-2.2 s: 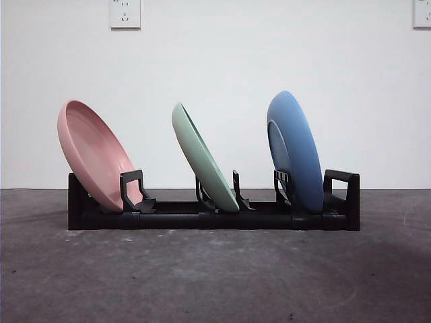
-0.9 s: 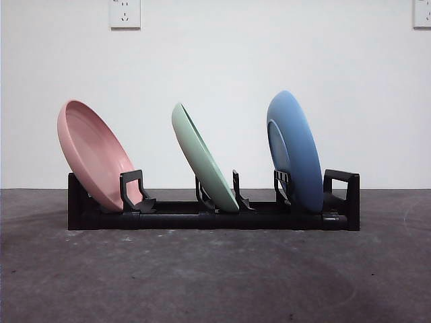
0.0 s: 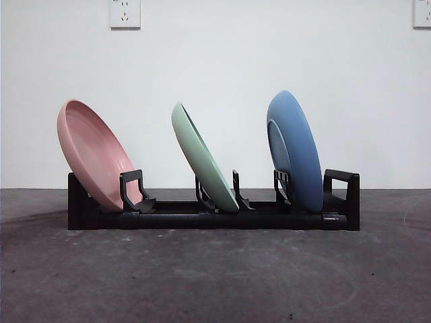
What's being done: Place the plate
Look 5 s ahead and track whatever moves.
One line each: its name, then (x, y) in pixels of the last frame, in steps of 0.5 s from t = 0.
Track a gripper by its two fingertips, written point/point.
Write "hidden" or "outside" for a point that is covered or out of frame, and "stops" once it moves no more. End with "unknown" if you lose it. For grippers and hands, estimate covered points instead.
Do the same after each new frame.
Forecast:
blue plate: (296, 151) (296, 151) (296, 151) (295, 151) (293, 123) (284, 62) (288, 48) (316, 93) (278, 231) (246, 263) (238, 269)
right gripper: outside (362, 1)/(391, 17) (284, 56)/(316, 80) (260, 94)/(285, 101) (268, 73)/(277, 72) (267, 35)/(277, 32) outside (262, 51)/(272, 39) (202, 224)/(214, 211) (132, 270)/(174, 248) (208, 137)/(254, 134)

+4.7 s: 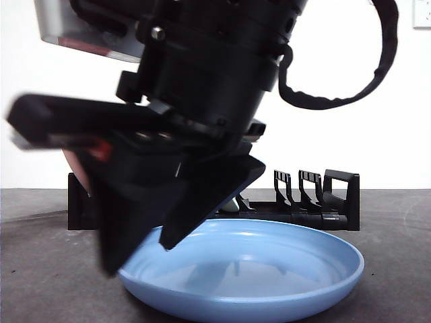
pink plate: (99, 156) (99, 156) (99, 156) (99, 156) (99, 156) (99, 156) (99, 156) (95, 151) (97, 121) (90, 72) (123, 19)
left gripper: outside outside (23, 43)/(67, 27) (42, 53)/(87, 49) (52, 85)/(94, 98) (62, 98)/(89, 106) (69, 104)/(83, 112) (68, 101)/(74, 109) (72, 71)/(78, 79) (60, 20)/(65, 29) outside
right gripper: (110, 275)/(166, 248) (251, 77)/(292, 84) outside outside outside outside outside outside outside outside outside

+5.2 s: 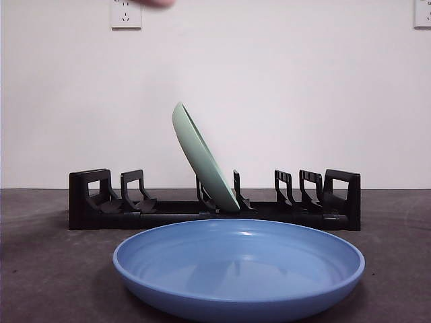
pink plate: (145, 0) hidden hidden (148, 8) (191, 131) (217, 223) (233, 254) stops
left gripper: outside outside outside outside (80, 129)/(102, 120) (114, 207)/(131, 203) (128, 229)/(147, 225) (93, 179)/(158, 161) outside outside outside
right gripper: outside outside outside outside outside outside outside outside (288, 17)/(322, 52) (183, 61)/(215, 90) (162, 97)/(190, 116)

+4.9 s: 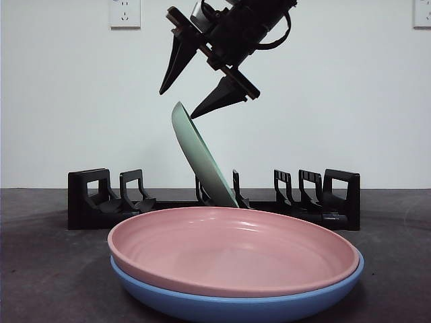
green plate: (204, 158) (204, 159) (194, 114) (191, 69) (137, 24) (237, 84) (239, 209) (233, 242) stops
left gripper: outside outside outside outside outside outside outside outside outside (46, 25)/(92, 7) (44, 8)/(89, 1)
right gripper: (160, 94)/(191, 118) (170, 106)/(183, 110) (165, 59)/(174, 59) (147, 11)/(157, 9) outside (168, 38)/(180, 27) (129, 197)/(163, 186) (28, 239)/(120, 230) (271, 0)/(306, 20) (421, 0)/(423, 33) (429, 0)/(428, 19)

